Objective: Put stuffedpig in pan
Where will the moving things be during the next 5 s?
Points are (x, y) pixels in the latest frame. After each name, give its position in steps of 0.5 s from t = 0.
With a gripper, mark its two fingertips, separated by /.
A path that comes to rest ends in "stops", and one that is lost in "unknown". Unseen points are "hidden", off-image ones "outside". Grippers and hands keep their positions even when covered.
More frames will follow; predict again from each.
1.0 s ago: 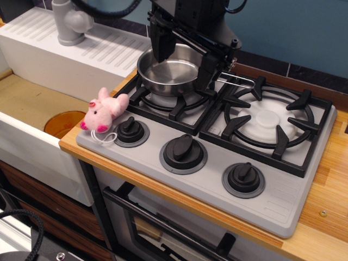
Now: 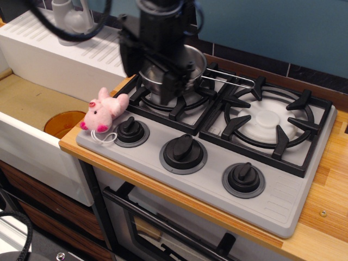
pink stuffed pig: (104, 111) (104, 111) (104, 111) (104, 111) (104, 111) (101, 113) (102, 118) (104, 90) (107, 40) (131, 39) (145, 50)
black robot gripper: (130, 75)/(166, 104) (107, 78)/(140, 106) (87, 76)/(117, 105) (76, 76)/(104, 105) (84, 100)/(111, 128) (77, 114)/(104, 138) (82, 119)/(103, 140) (87, 92)/(106, 112) (90, 42)/(111, 64) (115, 33)/(137, 57) (127, 35)/(153, 61)

